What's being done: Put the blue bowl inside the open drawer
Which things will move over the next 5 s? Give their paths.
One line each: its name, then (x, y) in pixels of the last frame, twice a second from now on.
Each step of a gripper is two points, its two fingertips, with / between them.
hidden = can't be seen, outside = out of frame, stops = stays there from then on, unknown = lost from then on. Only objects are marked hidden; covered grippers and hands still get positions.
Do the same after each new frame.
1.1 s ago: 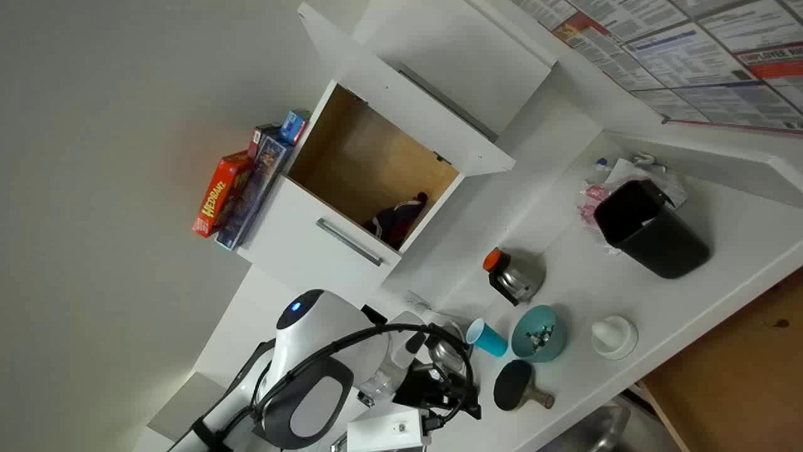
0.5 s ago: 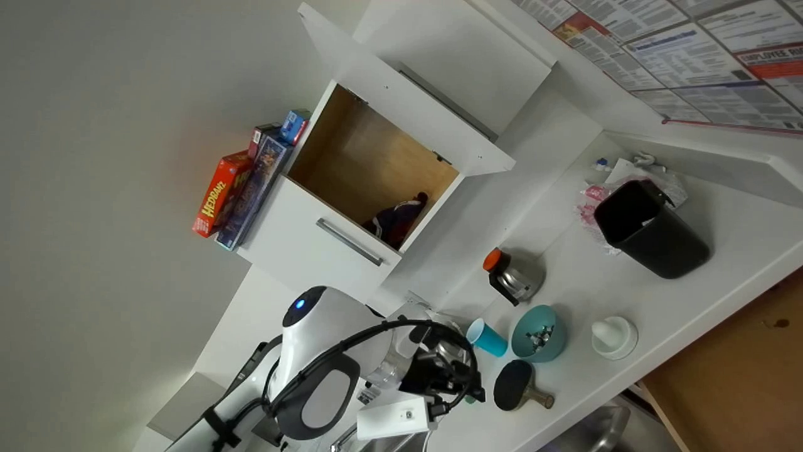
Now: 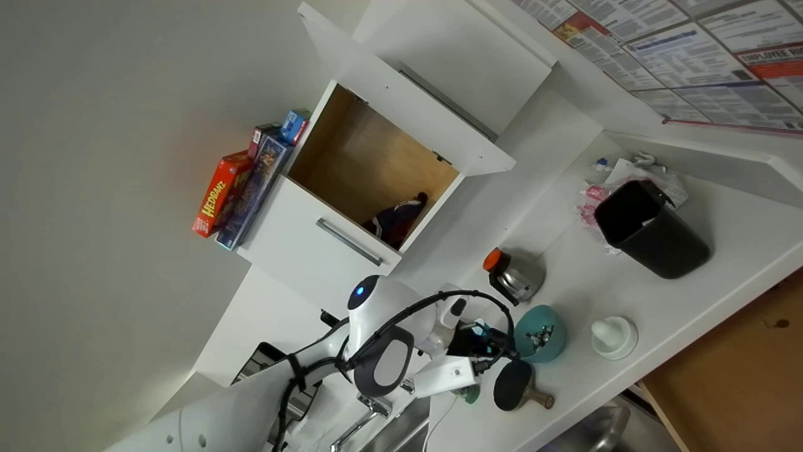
blue bowl with small items: (538, 334) (538, 334) (538, 334) (538, 334) (538, 334) (538, 334) (539, 334) (536, 330) (533, 326) (531, 322) (555, 330)
gripper: (516, 358)/(482, 369) (540, 330)/(510, 340) (553, 324)/(524, 331) (556, 325)/(527, 332) (568, 320)/(540, 328) (574, 322)/(551, 329) (566, 322)/(560, 325) (560, 323)/(559, 324) (543, 311)/(541, 311) (559, 309)/(557, 310) (602, 316)/(600, 317)

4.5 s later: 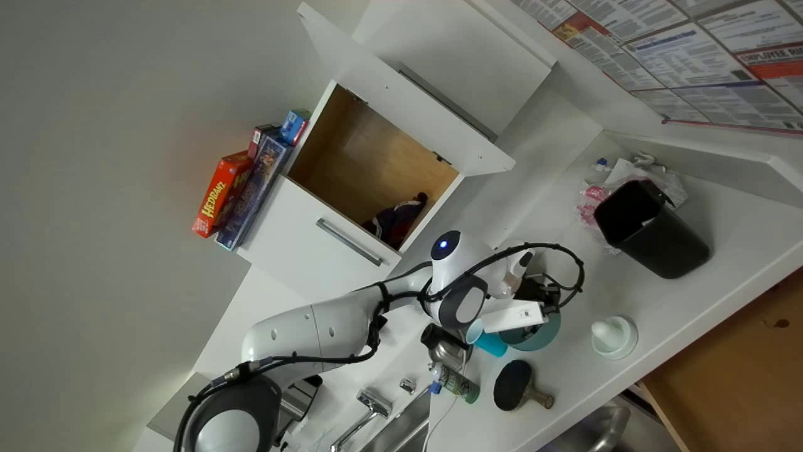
blue bowl with small items: (529, 321) (553, 329) (577, 337) (601, 338) (640, 344) (689, 357) (709, 370) (727, 383) (745, 395) (751, 400) (756, 404)
gripper: (556, 309)/(555, 309) (599, 316)/(597, 316) (621, 319)/(619, 320) (628, 318)/(626, 319) (685, 310)/(683, 311) (730, 324)/(728, 325) (734, 330)/(732, 331) (751, 350)/(749, 351) (793, 367)/(791, 368) outside outside

